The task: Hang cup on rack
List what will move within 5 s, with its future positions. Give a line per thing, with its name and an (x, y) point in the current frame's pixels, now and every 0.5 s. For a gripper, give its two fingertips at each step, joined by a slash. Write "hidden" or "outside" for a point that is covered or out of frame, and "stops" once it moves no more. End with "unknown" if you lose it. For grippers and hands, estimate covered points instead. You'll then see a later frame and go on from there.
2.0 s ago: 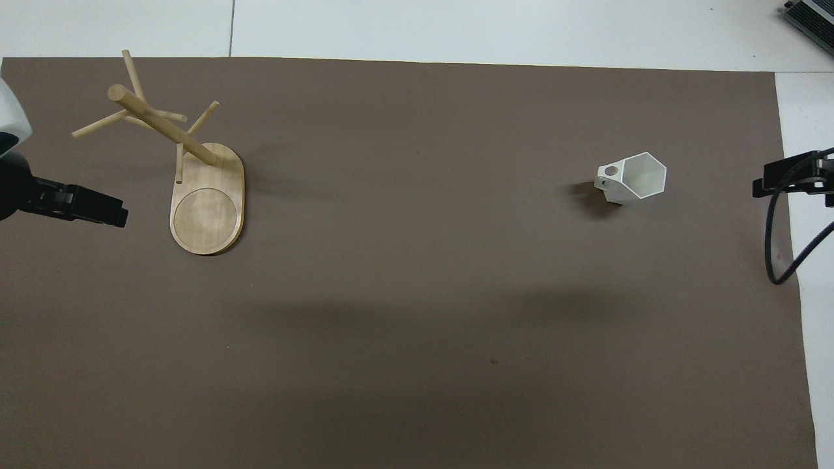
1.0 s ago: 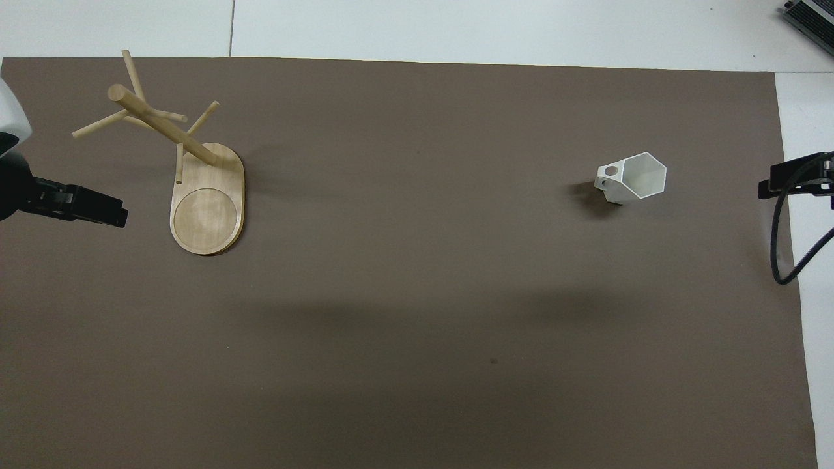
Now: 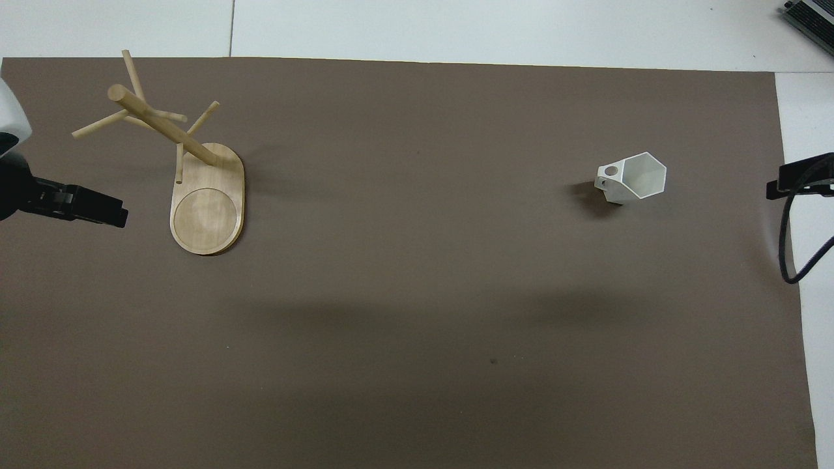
white faceted cup: (632, 179) (632, 179) (632, 179) (632, 179) (632, 179) (632, 177) (633, 176) (629, 161) (626, 146) (567, 111) (448, 111)
robot's left gripper: (118, 217)/(48, 207) (118, 217)/(48, 207) (118, 217)/(48, 207) (118, 217)/(48, 207) (118, 217)/(48, 207) (118, 217)/(48, 207) (118, 217)/(48, 207) (118, 217)/(48, 207) (118, 217)/(48, 207) (122, 217)/(51, 207) (139, 212)/(67, 208)
robot's right gripper: outside/(772, 191) outside/(782, 193) (781, 195)/(724, 190) (748, 172)/(696, 166) (707, 164)/(658, 161) (696, 166)/(649, 163) (680, 167)/(649, 165) (654, 161)/(648, 161) (656, 151)/(651, 151) (601, 118)/(597, 116) (482, 119)/(478, 116)

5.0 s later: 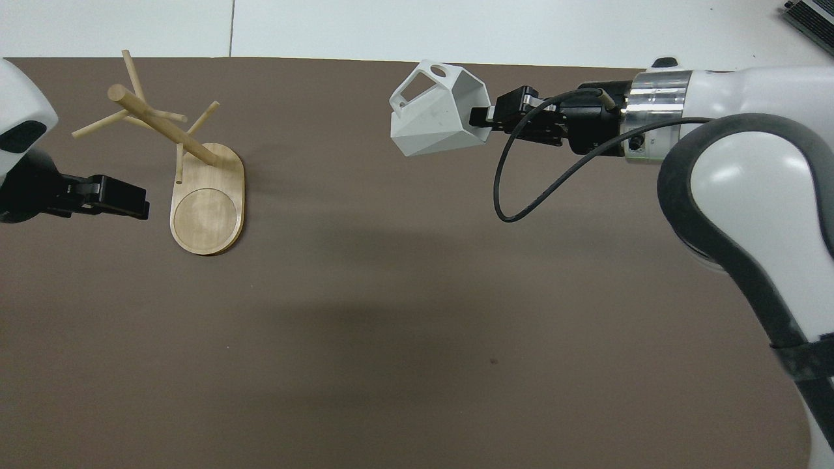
white faceted cup: (440, 111) (401, 114) (380, 117) (377, 119) (363, 122) (335, 128) (320, 133) (318, 133) (319, 132) (315, 127) (298, 115)
robot's left gripper: (141, 210)/(68, 208) (184, 175)/(123, 211) (223, 133)/(191, 202) (261, 110)/(253, 181) (302, 111)/(305, 174) (311, 112)/(313, 177) (308, 113)/(310, 177) (297, 118)/(300, 181) (301, 130)/(302, 181) (299, 130)/(301, 180) (273, 117)/(277, 165)
robot's right gripper: (475, 120)/(472, 118) (430, 123)/(427, 120) (415, 130)/(412, 128) (415, 130)/(411, 128) (395, 138)/(390, 136) (363, 145)/(358, 143) (360, 147)/(355, 145) (358, 148)/(353, 146) (360, 145)/(355, 143) (359, 145)/(354, 143) (376, 151)/(344, 137)

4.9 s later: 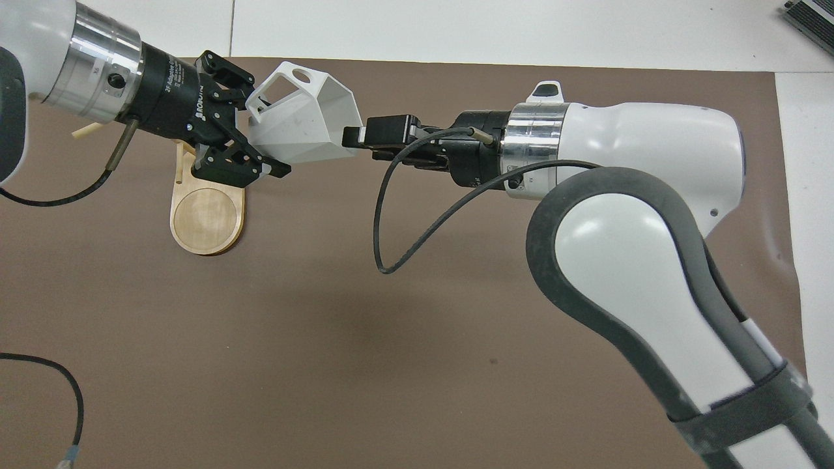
white faceted cup: (304, 116) (282, 111) (251, 136) (212, 142) (201, 131) (194, 127) (188, 125) stops
robot's left gripper: (281, 119)/(285, 168) (256, 114)/(267, 159) (222, 146)/(241, 182) (177, 163)/(203, 191) (167, 154)/(201, 173) (155, 150)/(191, 168) (148, 156)/(185, 175) (118, 163)/(166, 194) (107, 171)/(138, 227) (125, 169)/(116, 238) (131, 181)/(85, 234)
robot's right gripper: (370, 149)/(346, 138) (419, 146)/(377, 130) (620, 131)/(571, 131) (752, 150)/(692, 156) (825, 168)/(751, 166) outside/(765, 192) (826, 205)/(754, 197) stops

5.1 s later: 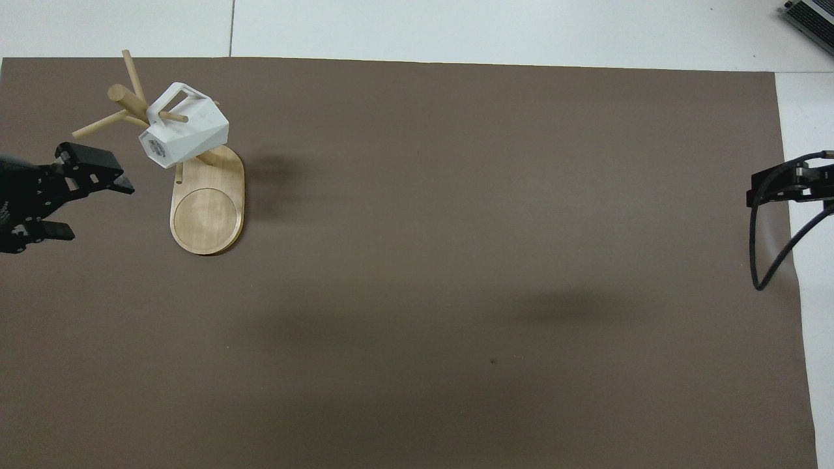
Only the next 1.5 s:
robot's left gripper: (125, 186)/(71, 230) (89, 192)/(15, 203) (64, 207)/outside (82, 224)/(2, 208)

